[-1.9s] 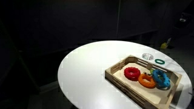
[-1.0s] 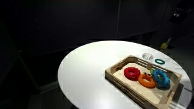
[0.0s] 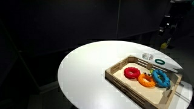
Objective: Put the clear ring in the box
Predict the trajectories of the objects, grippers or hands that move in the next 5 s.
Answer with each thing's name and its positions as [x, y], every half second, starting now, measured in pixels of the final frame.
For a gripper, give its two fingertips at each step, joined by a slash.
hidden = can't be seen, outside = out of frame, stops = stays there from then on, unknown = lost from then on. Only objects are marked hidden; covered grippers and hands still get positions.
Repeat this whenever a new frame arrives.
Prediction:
black robot gripper: [160, 35]/[171, 35] [160, 40]/[171, 39] [157, 39]/[169, 39] [154, 44]/[165, 43] [152, 48]/[163, 46] [151, 51]/[161, 50] [151, 53]/[160, 52] [151, 56]/[158, 54] [151, 57]/[157, 56] [151, 57]/[156, 56] [151, 57]/[155, 56]

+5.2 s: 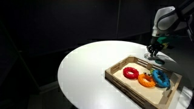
clear ring: [150, 57] [148, 52] [147, 50] [146, 47] [146, 50] [148, 59] [152, 66] [150, 69] [145, 70] stops
black robot gripper: [152, 57]/[155, 56] [150, 53]/[153, 52] [149, 50]/[151, 49] [148, 48]/[150, 47] [148, 50]/[150, 49] [150, 59]/[152, 57] [153, 66]/[156, 64] [154, 67]/[158, 64] [154, 66]/[161, 61] [155, 54]/[163, 50] [158, 40]/[169, 38]

